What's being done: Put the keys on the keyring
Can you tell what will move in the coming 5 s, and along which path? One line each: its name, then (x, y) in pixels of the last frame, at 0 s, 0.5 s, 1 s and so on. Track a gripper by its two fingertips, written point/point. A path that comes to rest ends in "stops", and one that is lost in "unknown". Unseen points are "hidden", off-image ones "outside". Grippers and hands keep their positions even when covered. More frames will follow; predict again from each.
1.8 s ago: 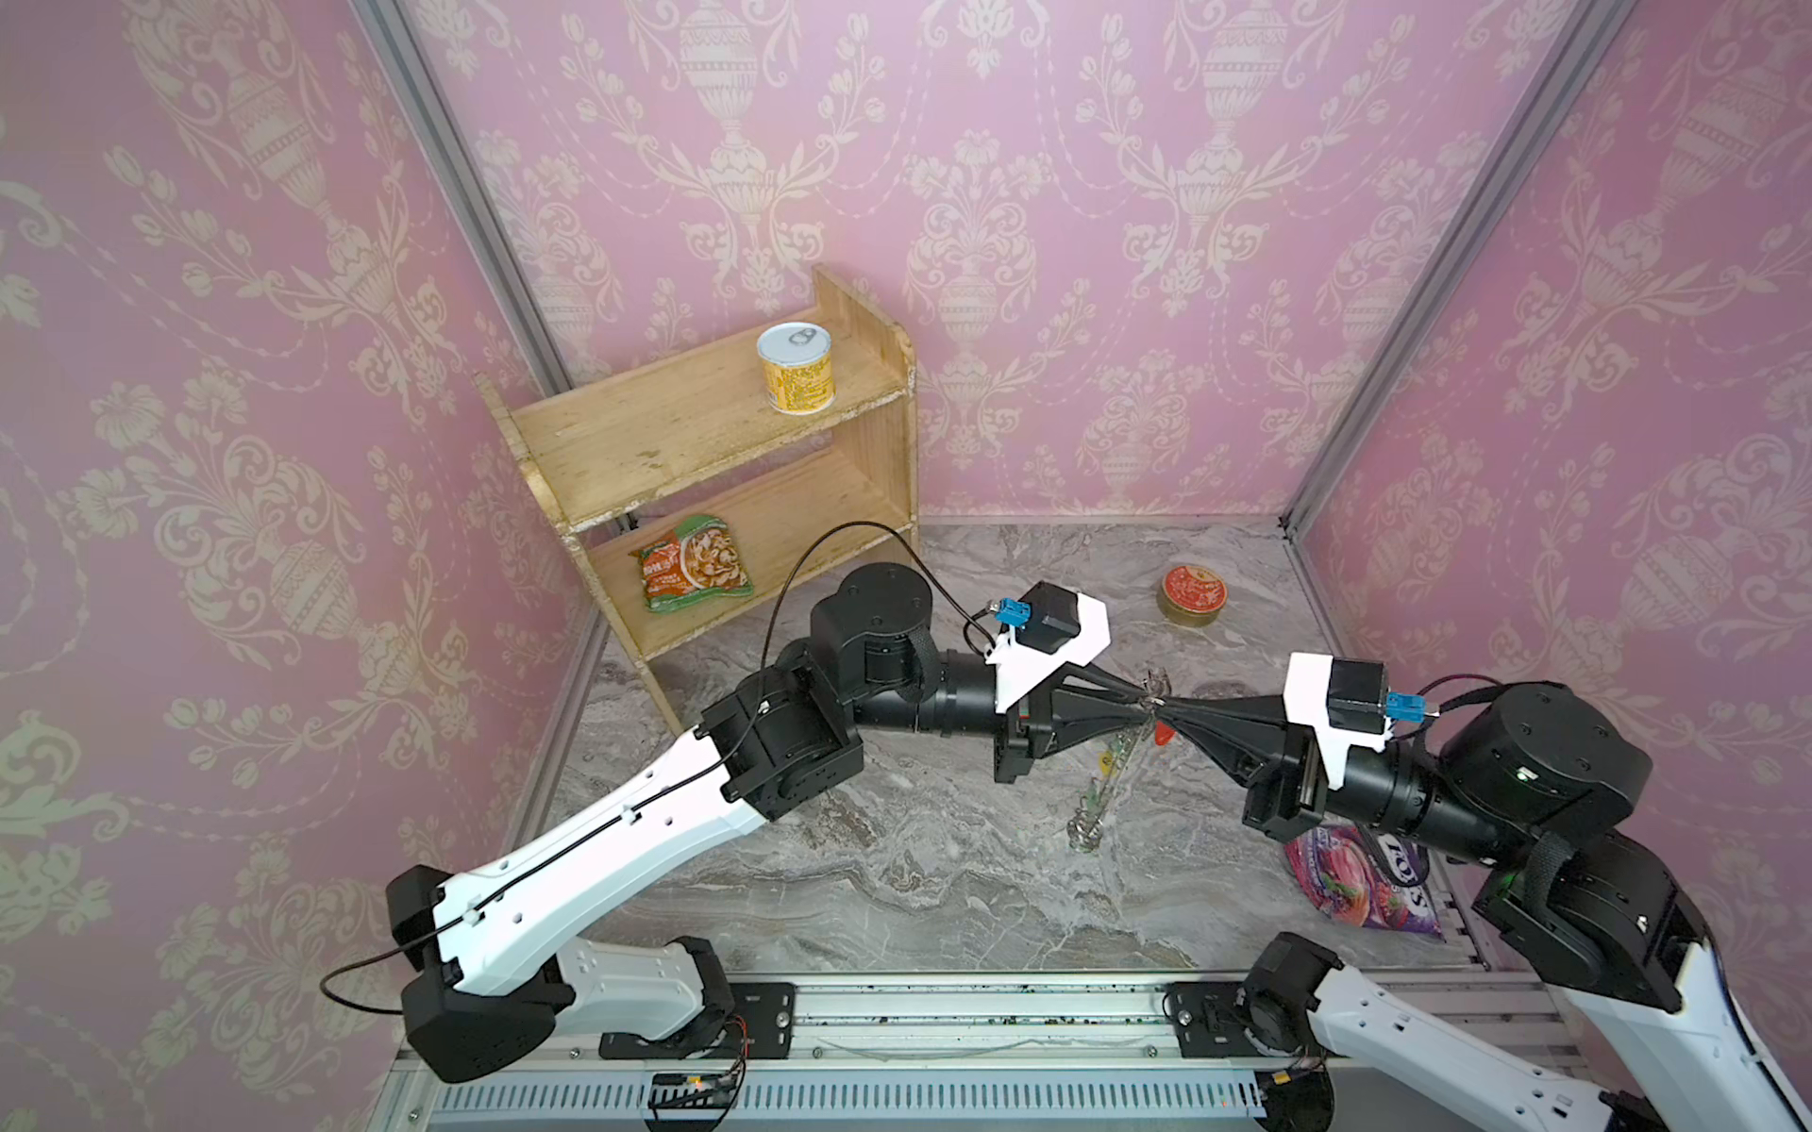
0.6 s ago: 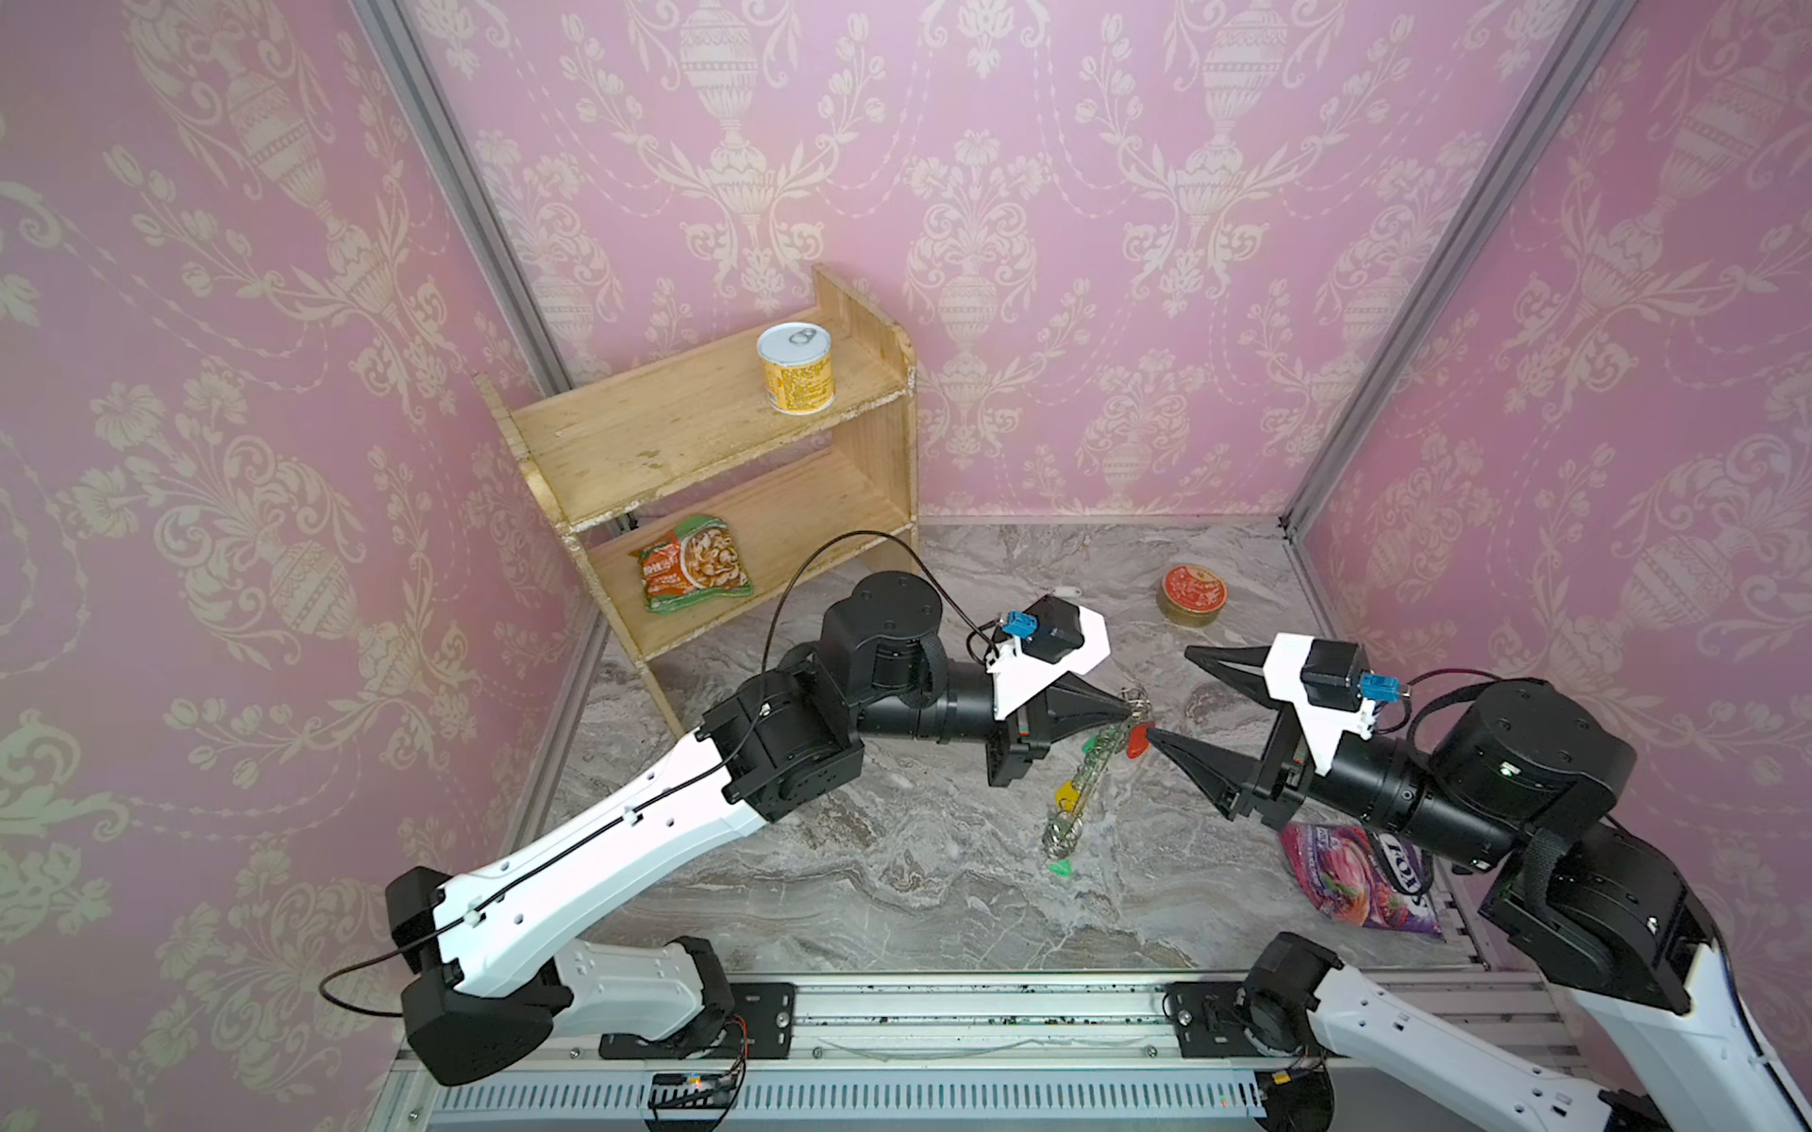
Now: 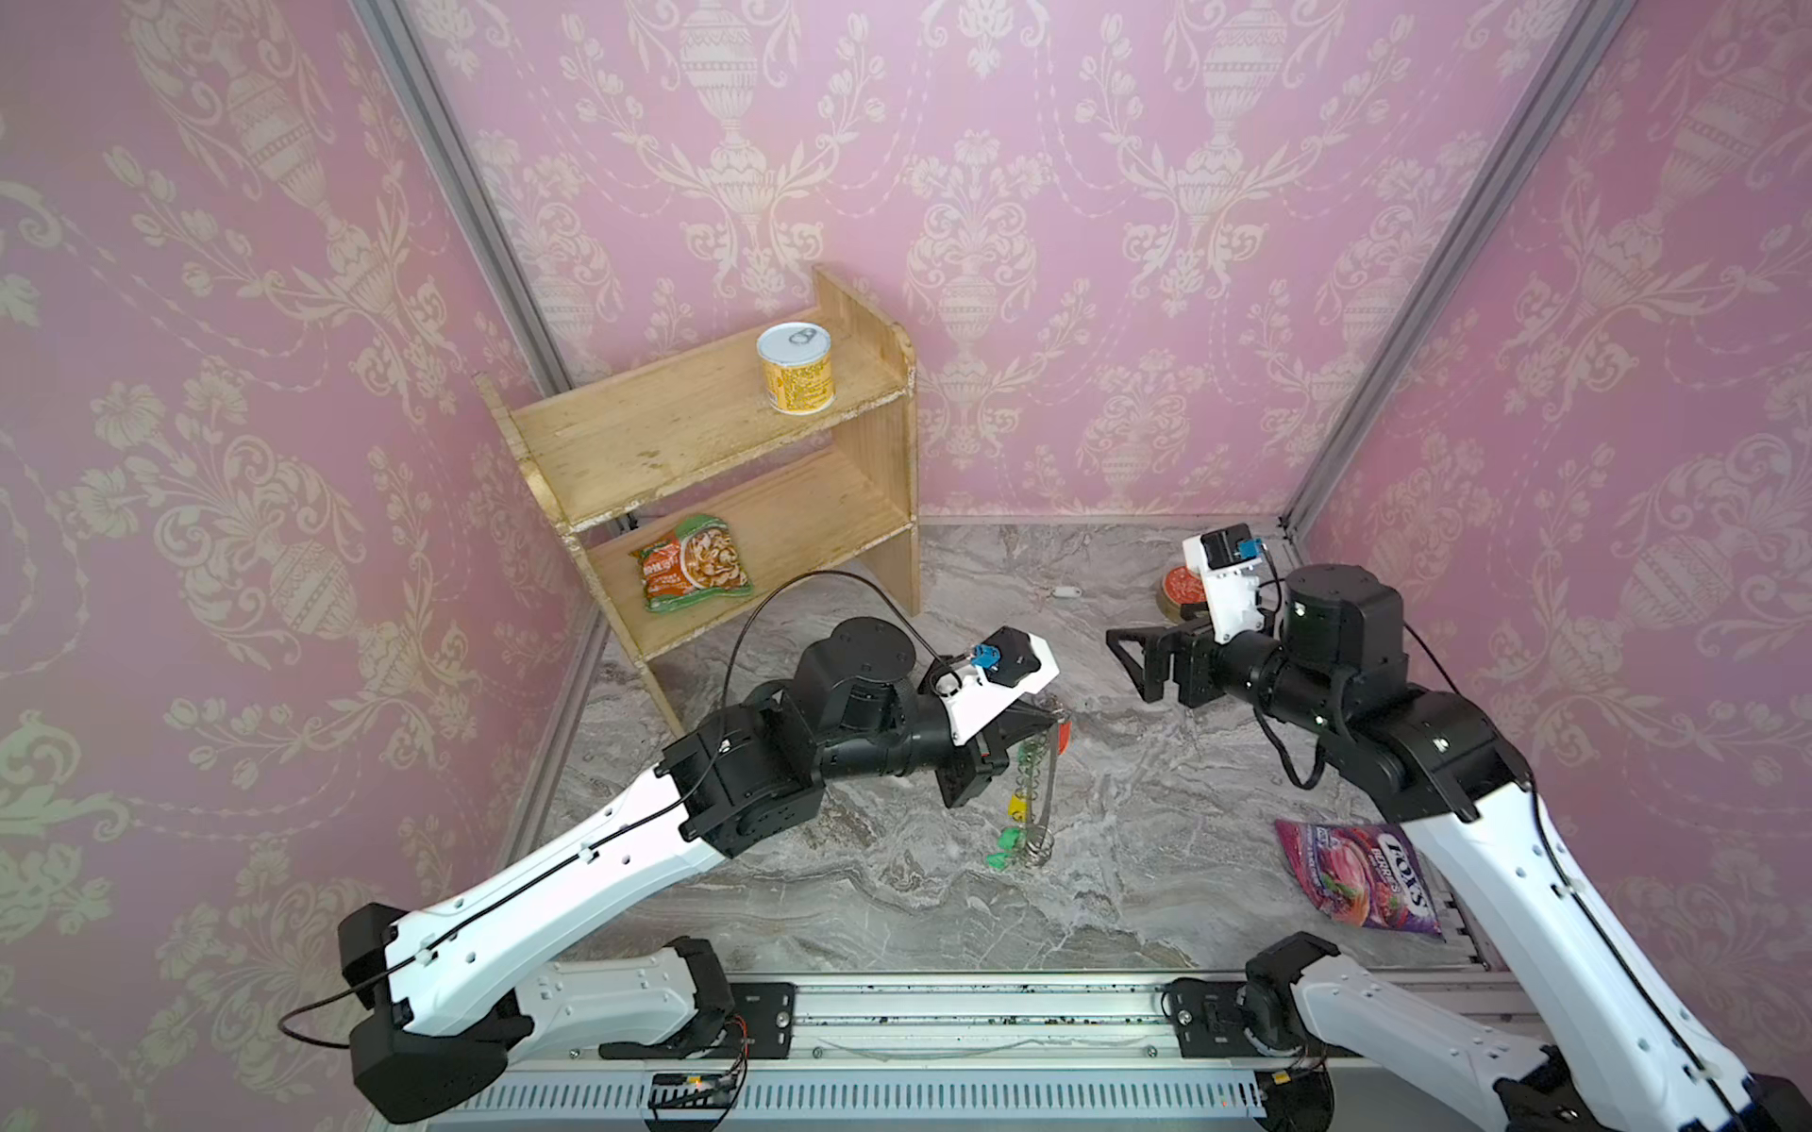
large metal keyring with colored tags: (1036, 792) (1011, 784) (1003, 784) (1003, 777) (992, 775) stops
robot's left gripper: (1050, 722)/(1050, 722) (1002, 729)/(1002, 729) (994, 732)/(994, 732) (979, 730)/(979, 730) stops
robot's right gripper: (1109, 635)/(1179, 612) (1078, 615)/(1133, 622) (1041, 582)/(1078, 586) (1023, 561)/(1059, 562) (1022, 579)/(1059, 580) (1020, 578)/(1058, 578) (1025, 597)/(1059, 596) (1036, 602)/(1060, 600) (1039, 602)/(1053, 600) (1049, 599)/(1050, 599) (1056, 601)/(1057, 601)

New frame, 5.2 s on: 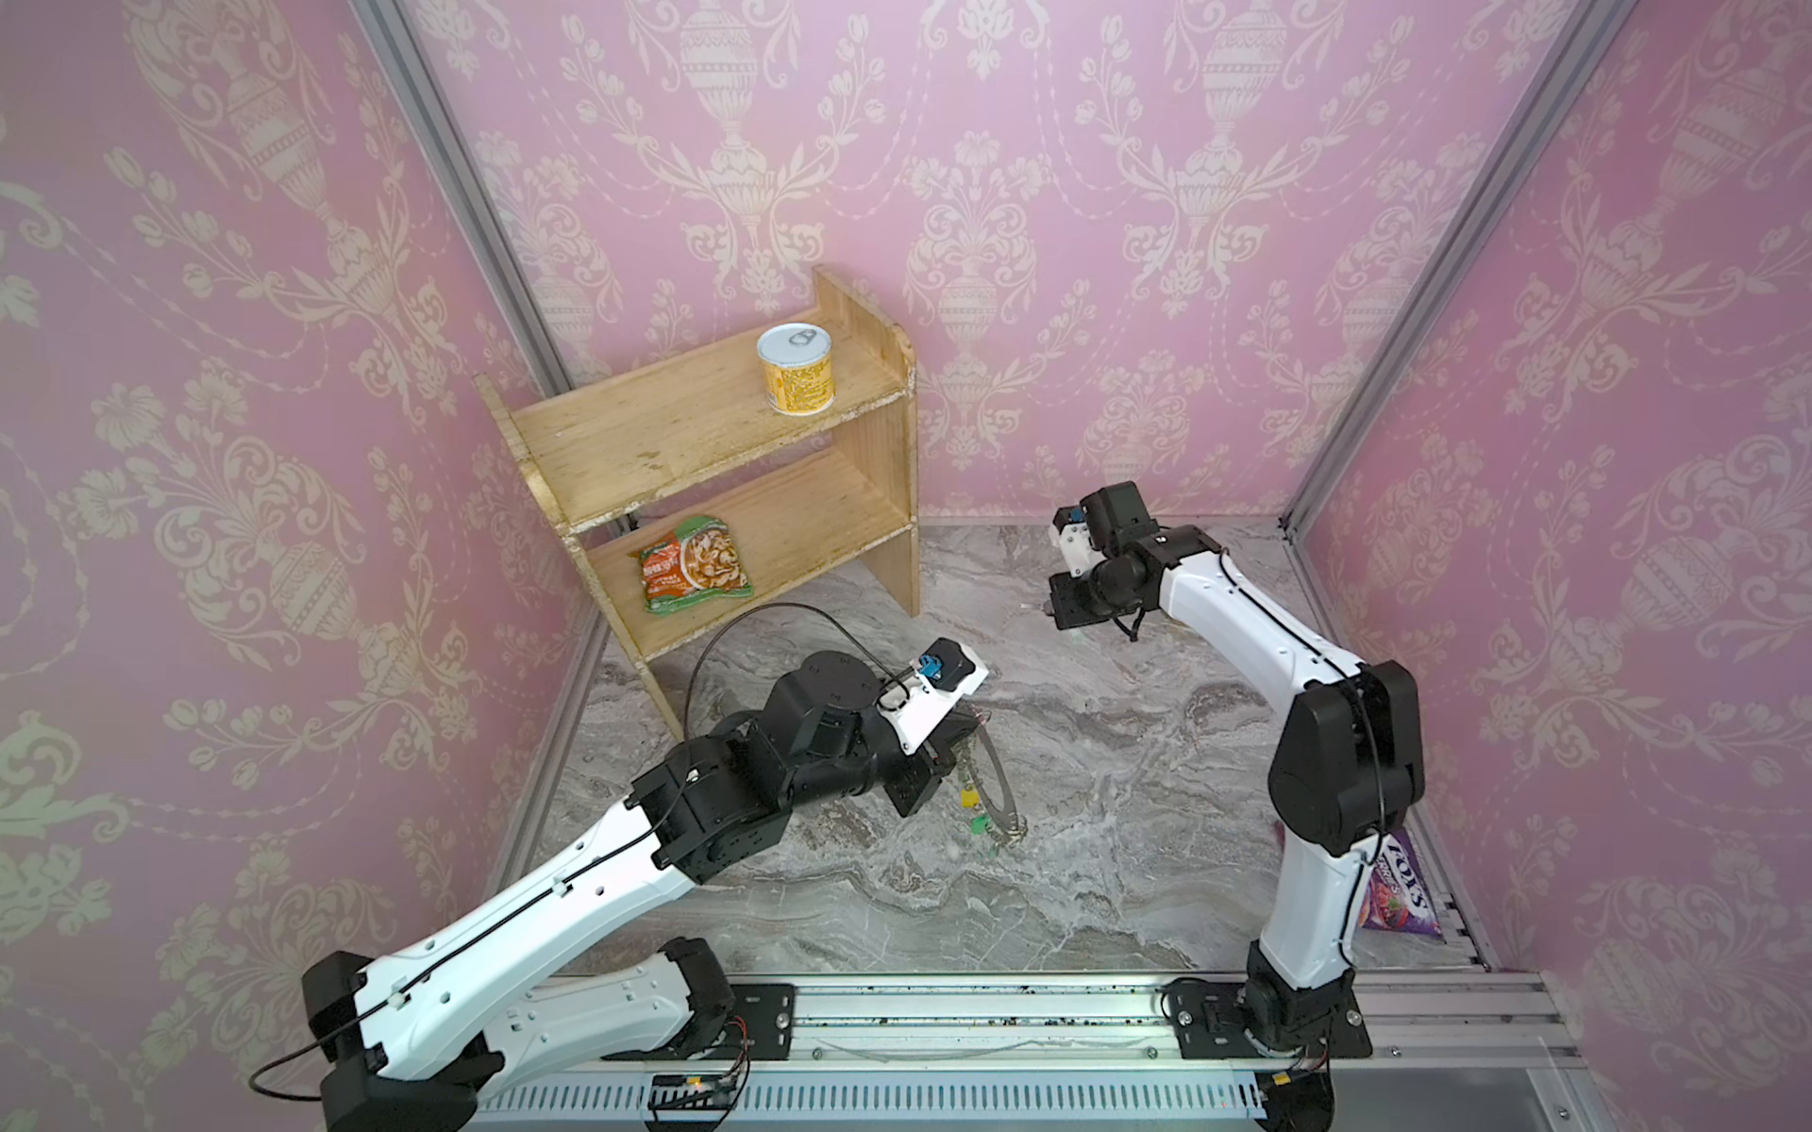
large metal keyring with colored tags: (988, 778) (957, 787) (957, 787) (975, 784) (979, 781) (977, 781) (988, 773) (1017, 777) (1033, 801) stops
small key with pale tag: hidden (1025, 801) hidden hidden (1036, 801) (1031, 798) (1042, 773) (1075, 753) (1104, 747) (1093, 781) (1089, 774)
robot's left gripper: (973, 725)/(973, 725) (959, 728)/(959, 728) (958, 729)/(959, 729) (960, 728)/(960, 728) (962, 728)/(963, 728) (963, 727)/(963, 727) (975, 720)/(975, 720) (1010, 711)/(1011, 711) (1035, 733)/(1035, 733) (1049, 739)/(1049, 740) (1070, 739)/(1070, 739)
robot's right gripper: (1056, 612)/(1056, 612) (1046, 798)/(1047, 797) (1048, 800)/(1059, 795) (1055, 808)/(1066, 804) (1053, 804)/(1062, 801) (1056, 803)/(1056, 803) (1057, 762)/(1057, 762) (1087, 727)/(1087, 727) (1116, 728)/(1116, 728) (1105, 764)/(1105, 763) (1085, 752)/(1085, 752)

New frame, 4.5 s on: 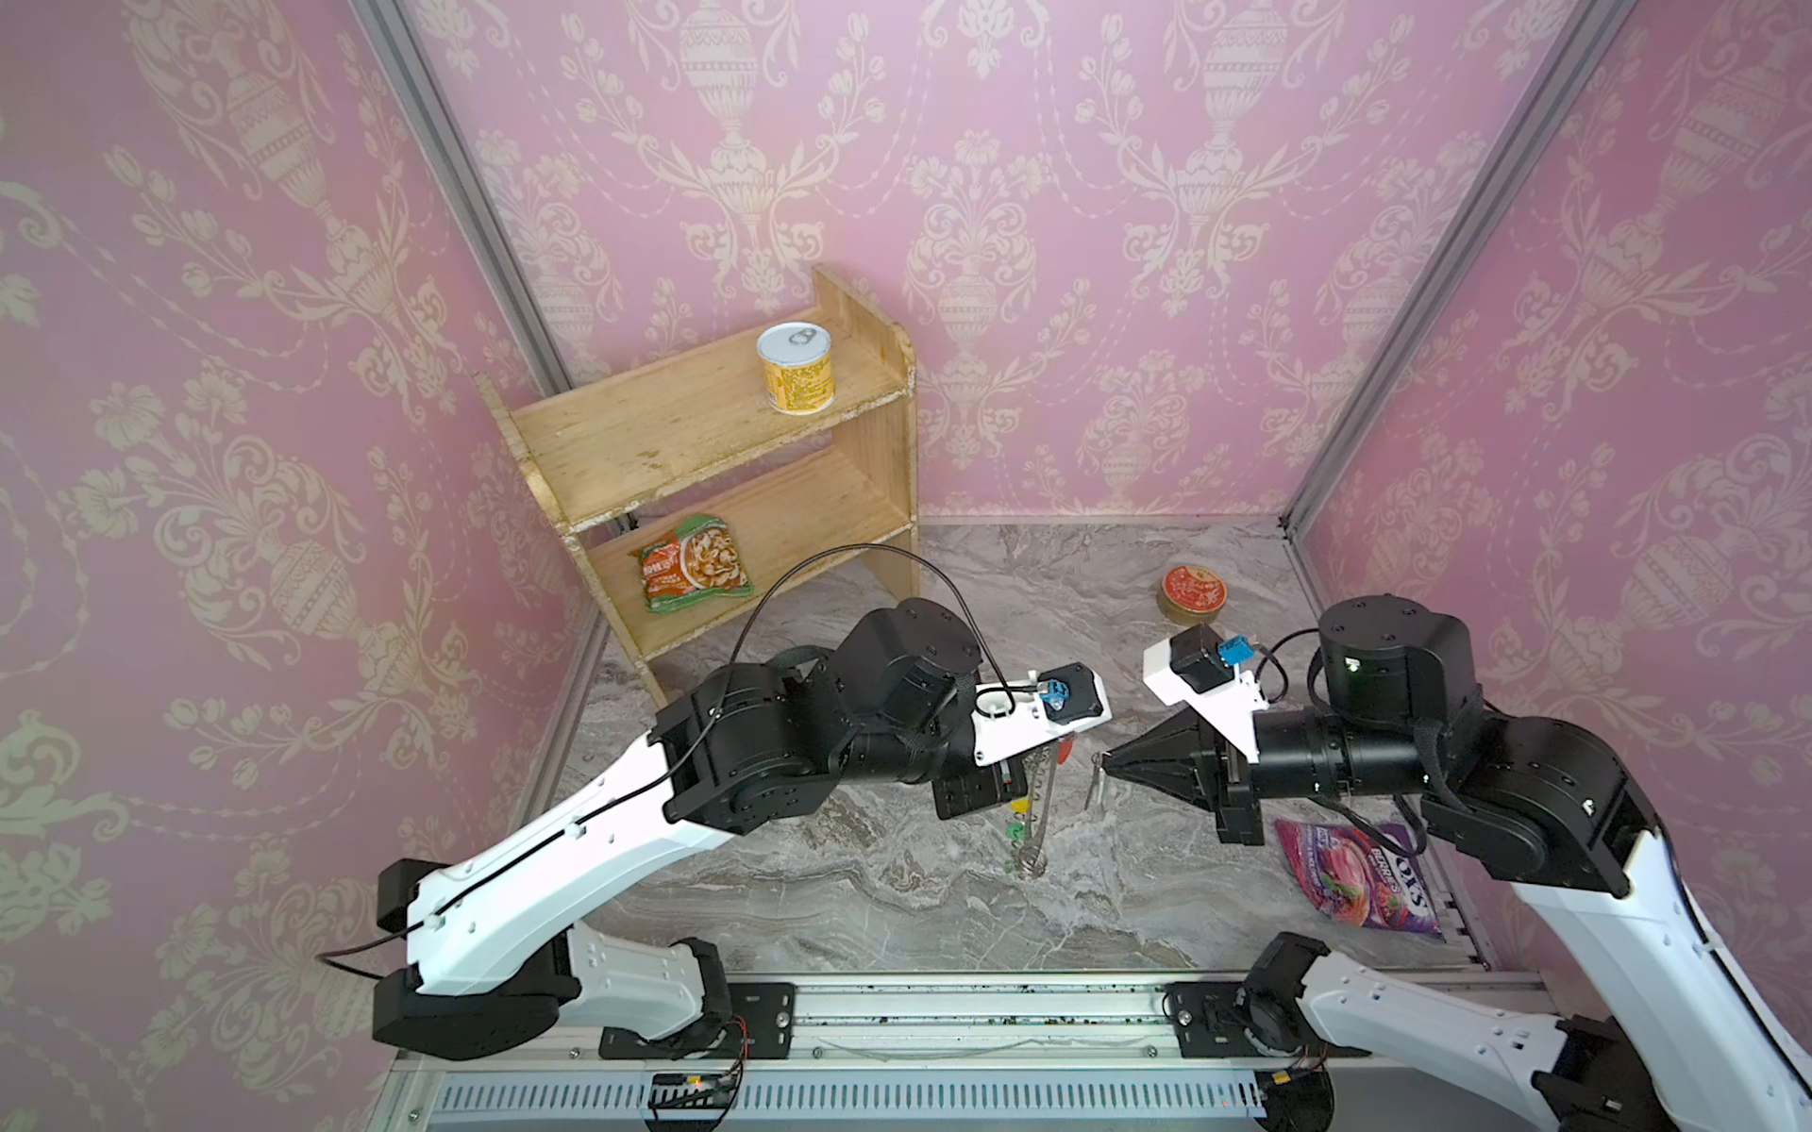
large metal keyring with colored tags: (1033, 804) (1043, 807) (1053, 809) (1062, 807) (1066, 807) (1069, 808) (1063, 807) (1078, 830) (1066, 816) stops
robot's right gripper: (1105, 764)/(1105, 763) (1085, 752)/(1085, 752) (1090, 738)/(1090, 738) (1092, 733)/(1093, 733) (1097, 728)/(1097, 727) (1096, 728)/(1096, 727) (1080, 742)/(1081, 740) (1090, 778)/(1120, 714) (1126, 776)/(1153, 696) (1104, 758)/(1110, 719) (1096, 765)/(1098, 740)

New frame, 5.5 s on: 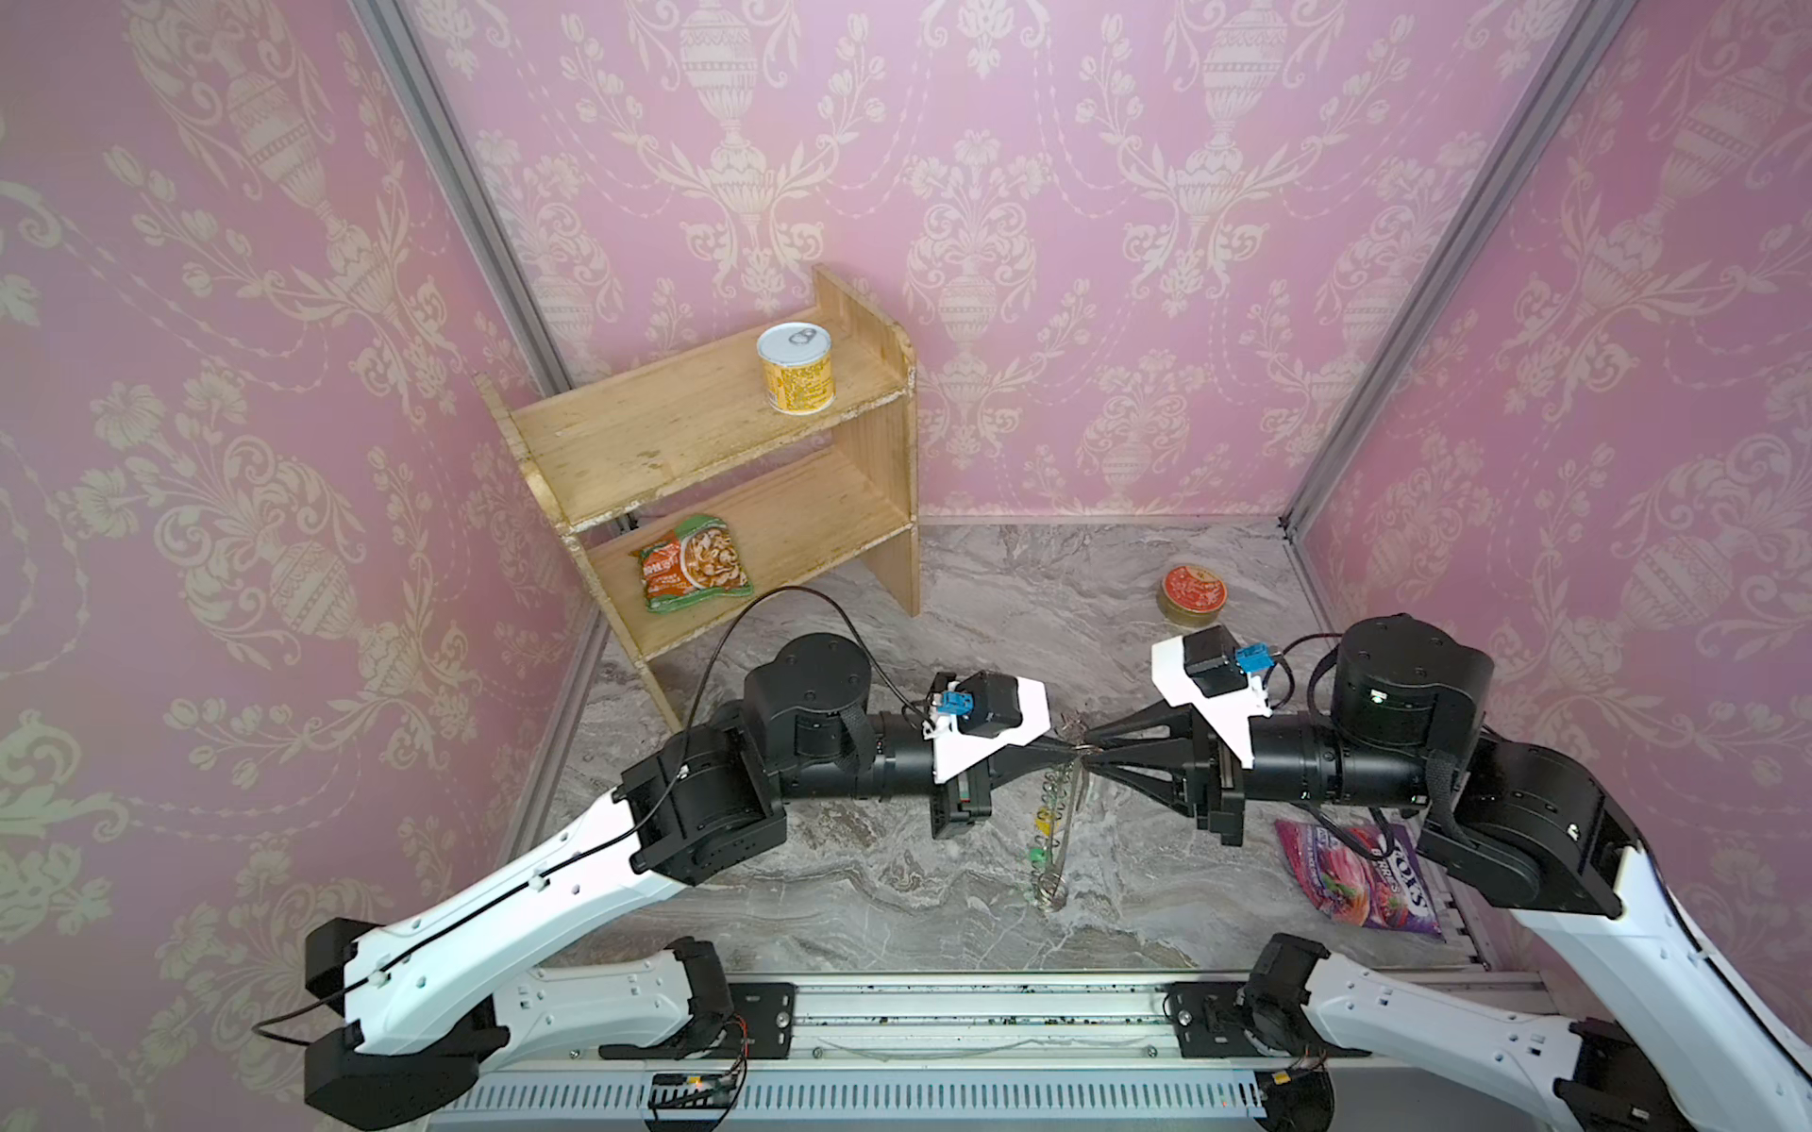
large metal keyring with colored tags: (1059, 821) (1064, 821) (1060, 821) (1051, 821) (1056, 827) (1063, 833) (1062, 831) (1058, 824) (1053, 818) (1067, 794) (1071, 782)
small key with pale tag: (1082, 775) (1082, 774) (1082, 780) (1084, 789) (1084, 792) (1081, 789) (1076, 781) (1072, 771) (1067, 761) (1084, 737) (1092, 726)
robot's left gripper: (1073, 754)/(1073, 755) (1072, 754)/(1072, 754) (1054, 725)/(1066, 771) (1072, 735)/(1082, 777) (1079, 752)/(1083, 768) (1083, 761)/(1083, 762) (1078, 752)/(1079, 752) (1078, 748)/(1078, 748) (1070, 729)/(1070, 730) (1082, 710)/(1083, 711) (1082, 697)/(1082, 697)

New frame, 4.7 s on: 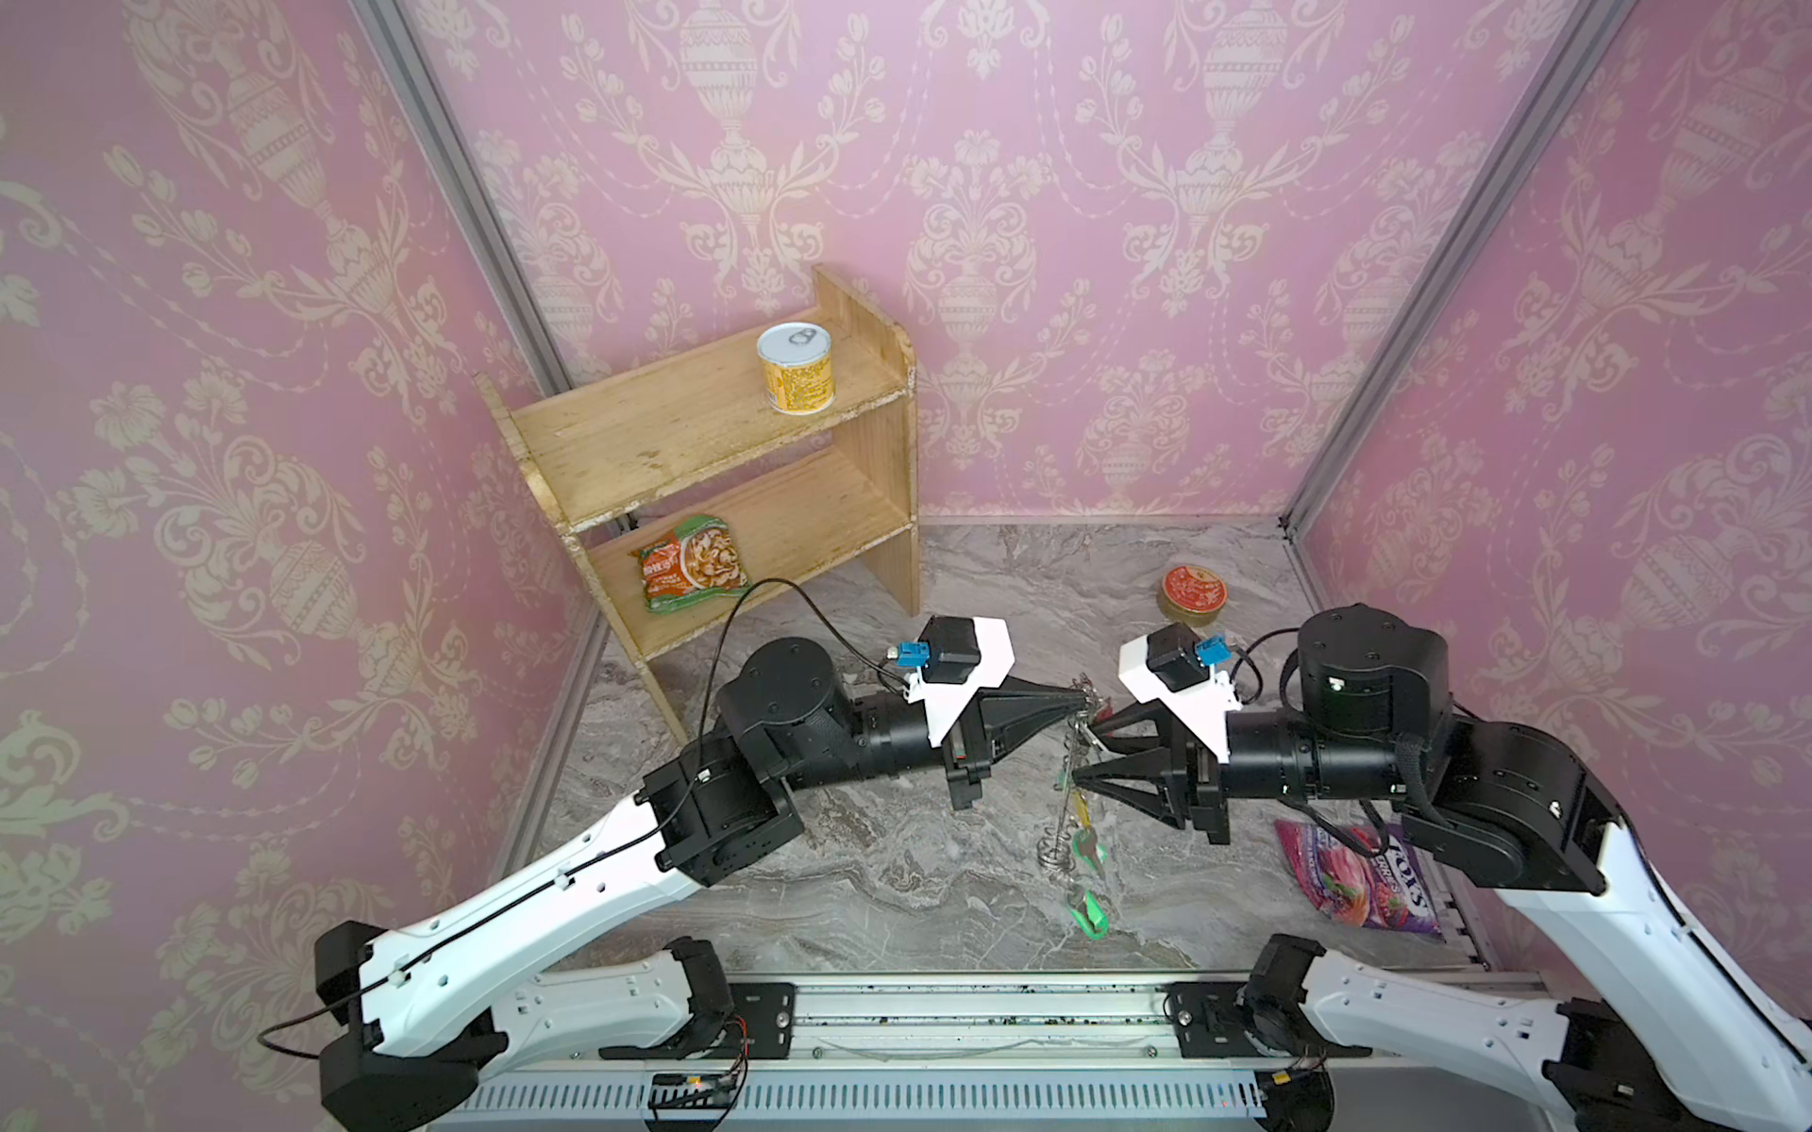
small key with pale tag: (1090, 727) (1093, 724) (1086, 736) (1080, 736) (1087, 739) (1088, 743) (1091, 760) (1084, 770) (1083, 765) stops
robot's left gripper: (1082, 700)/(1082, 700) (1083, 700)/(1083, 701) (1086, 709)/(1086, 709) (1088, 704)/(1088, 704) (1088, 704)/(1088, 704) (1088, 707)/(1088, 707) (1058, 685)/(1075, 739) (1080, 714)/(1089, 742) (1085, 725)/(1090, 741) (1089, 733)/(1089, 734) (1076, 728)/(1076, 728)
robot's right gripper: (1074, 776)/(1079, 740) (1121, 763)/(1127, 720) (1097, 727)/(1100, 704) (1080, 727)/(1082, 713) (1089, 723)/(1090, 712) (1088, 719)/(1088, 718) (1094, 742)/(1094, 741) (1087, 745)/(1088, 745) (1088, 745)/(1088, 744) (1089, 743)/(1089, 742) (1101, 745)/(1105, 725)

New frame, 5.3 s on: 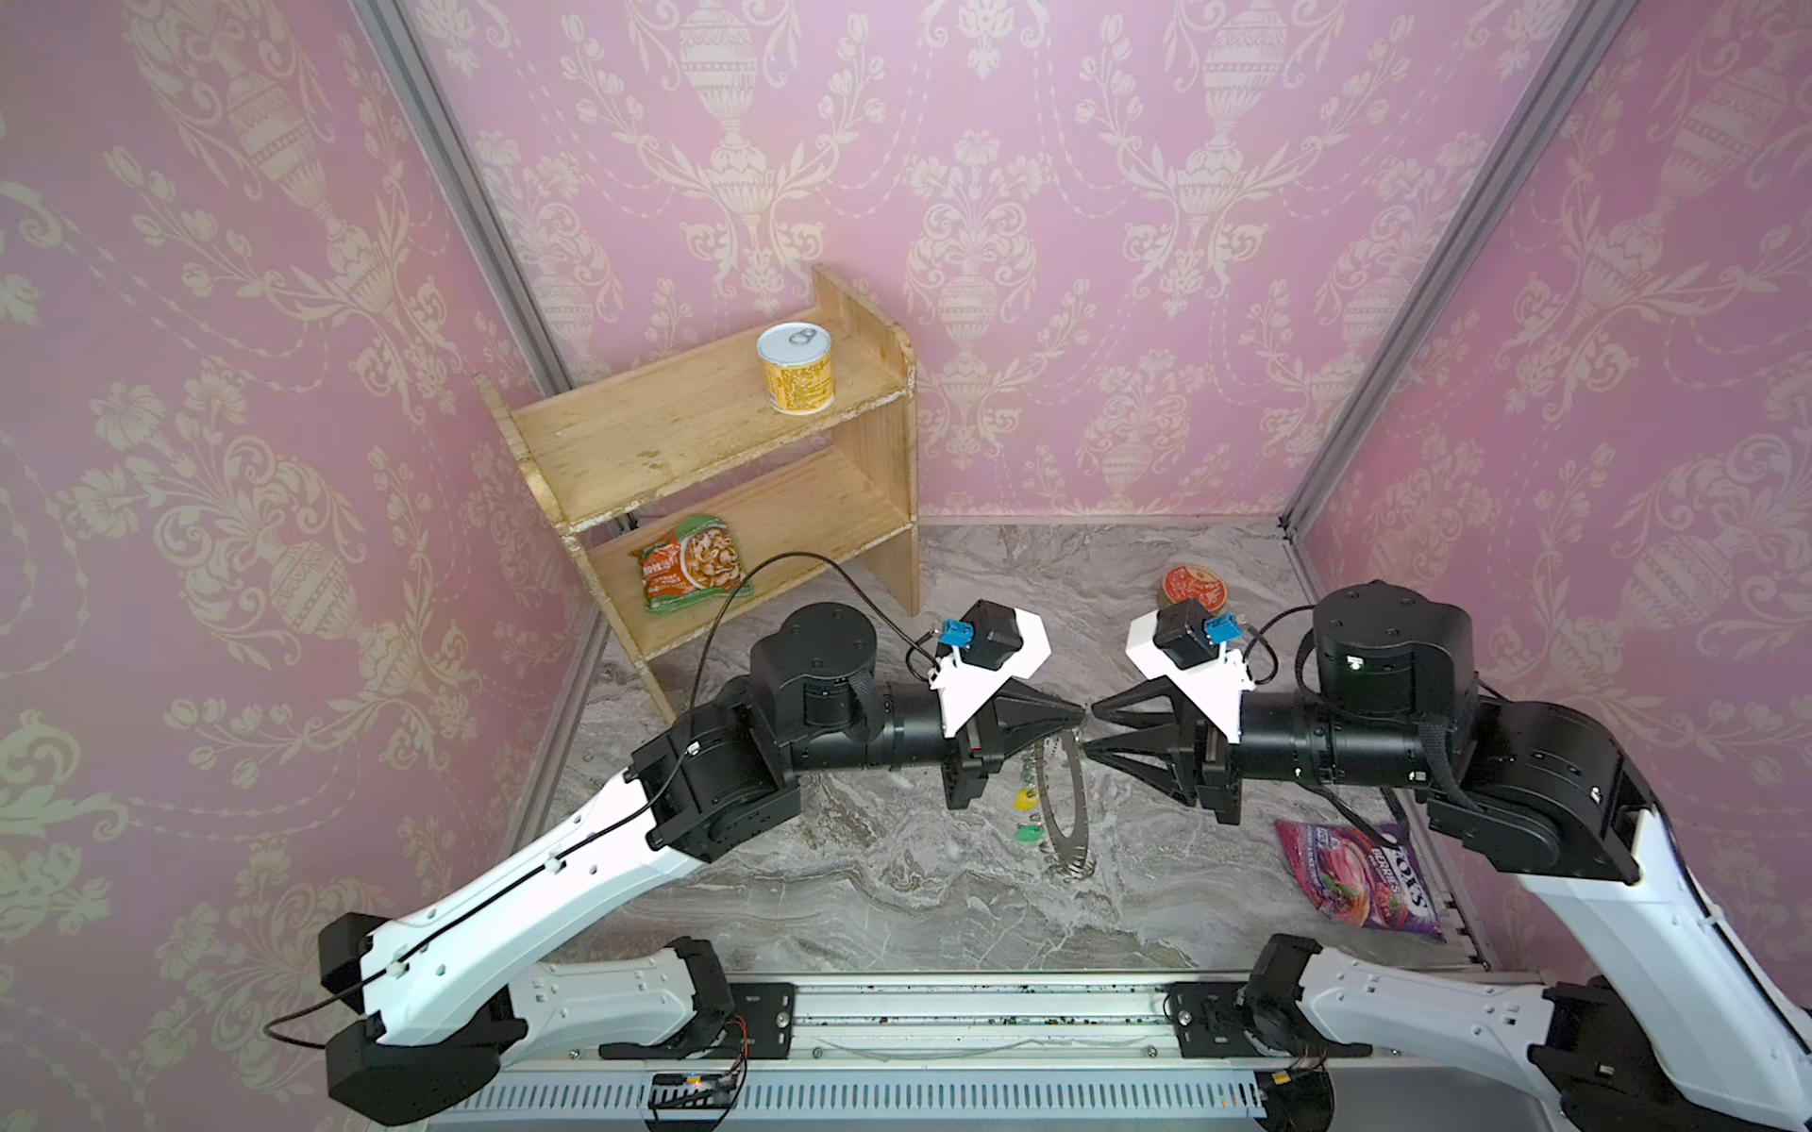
large metal keyring with colored tags: (1062, 795) (1045, 792) (1045, 799) (1031, 778) (1060, 759) (1069, 756) (1087, 775) (1086, 778) (1085, 780) (1078, 777) (1066, 775)
small key with pale tag: (1076, 741) (1070, 741) (1068, 737) (1070, 727) (1088, 700) (1091, 695) (1096, 713) (1095, 718) (1093, 722) stops
robot's left gripper: (1080, 716)/(1080, 717) (1084, 709)/(1084, 710) (1076, 706)/(1076, 707) (1078, 689)/(1079, 689) (1084, 660)/(1085, 660) (1082, 657)/(1082, 657) (1097, 680)/(1097, 681) stops
robot's right gripper: (1086, 748)/(1094, 713) (1076, 745)/(1079, 723) (1077, 727)/(1077, 726) (1072, 716)/(1072, 715) (1060, 740)/(1065, 709) (1100, 750)/(1112, 698) (1109, 720)/(1114, 697) (1098, 712)/(1102, 691) stops

